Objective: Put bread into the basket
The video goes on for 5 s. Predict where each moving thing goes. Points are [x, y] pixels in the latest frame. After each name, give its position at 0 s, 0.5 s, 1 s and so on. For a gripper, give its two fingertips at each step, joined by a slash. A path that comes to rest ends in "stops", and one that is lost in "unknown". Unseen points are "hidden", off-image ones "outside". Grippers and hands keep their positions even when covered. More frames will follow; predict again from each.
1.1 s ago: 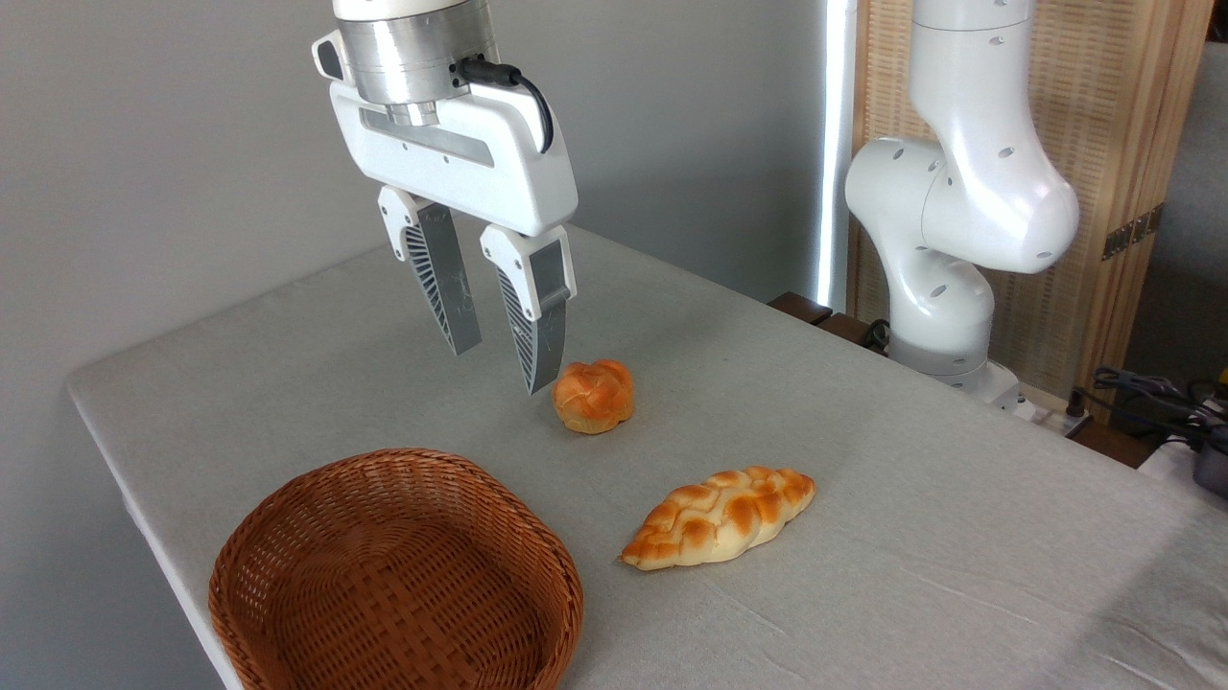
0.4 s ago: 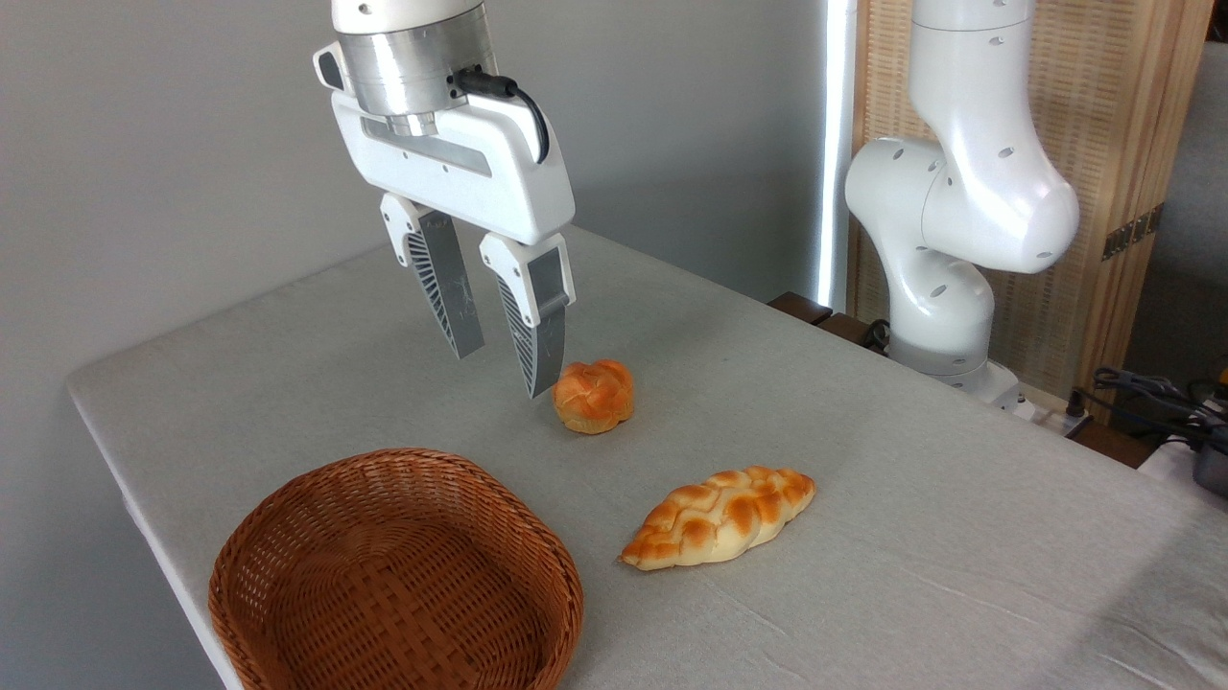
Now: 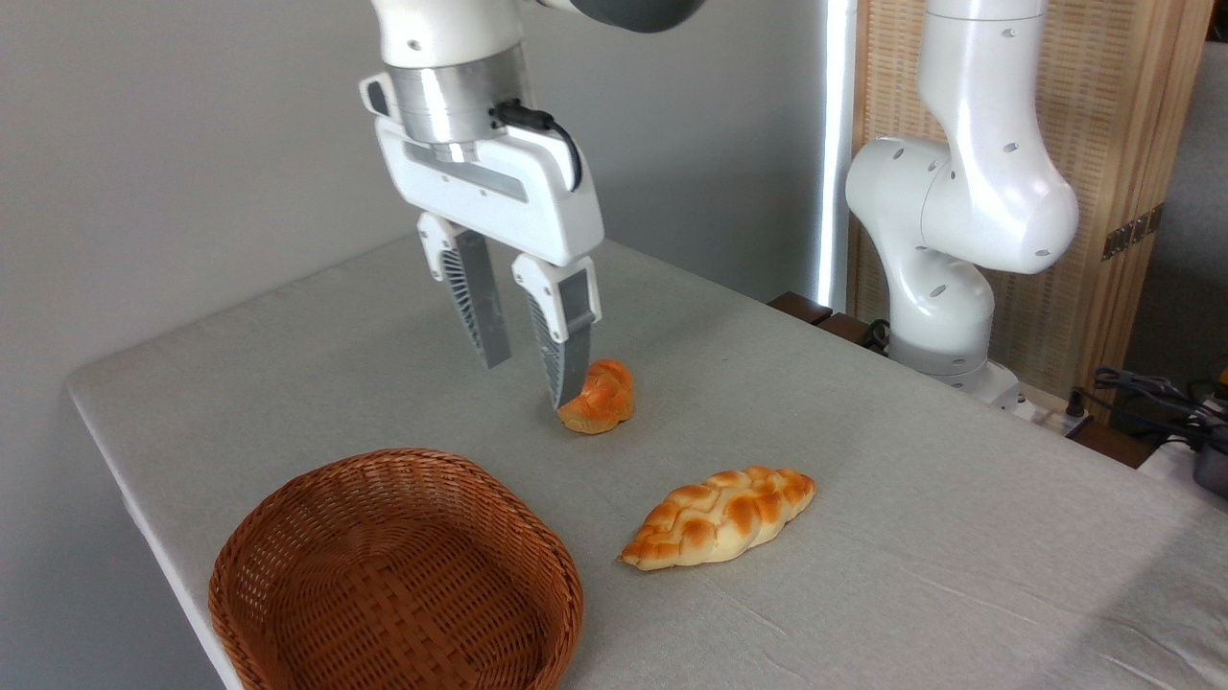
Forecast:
round knotted bread roll: [595, 395] [595, 395] [595, 395] [594, 394] [589, 391] [575, 396] [502, 421] [430, 446] [364, 495] [345, 522] [348, 544]
white gripper with grey fingers: [497, 362]/[566, 404] [528, 349]/[585, 391] [568, 357]/[616, 399] [573, 371]/[614, 407] [570, 386]/[608, 416] [558, 392]/[593, 418] [489, 415]/[523, 440] [421, 439]/[454, 461] [355, 483]/[388, 510] [334, 506]/[368, 537] [320, 498]/[369, 547]

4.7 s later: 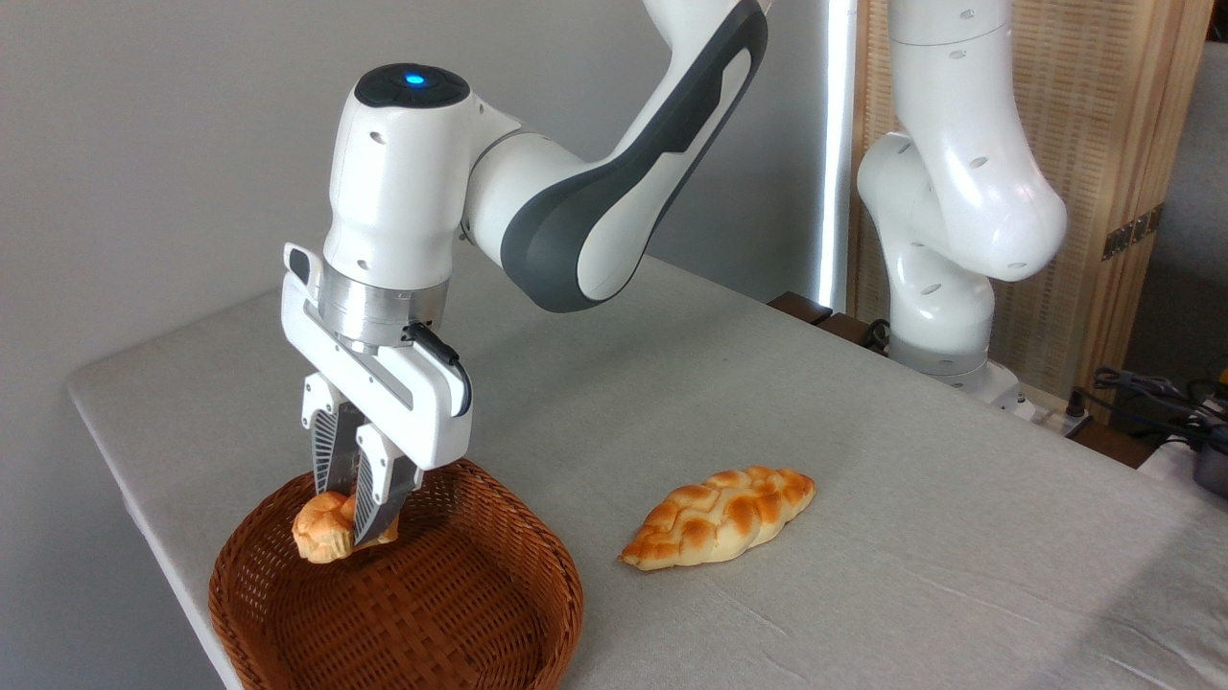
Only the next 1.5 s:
round knotted bread roll: [343, 525] [351, 556] stops
white gripper with grey fingers: [332, 508]/[366, 540] [313, 491]/[370, 552] [370, 383]/[445, 445] [474, 301]/[547, 347]

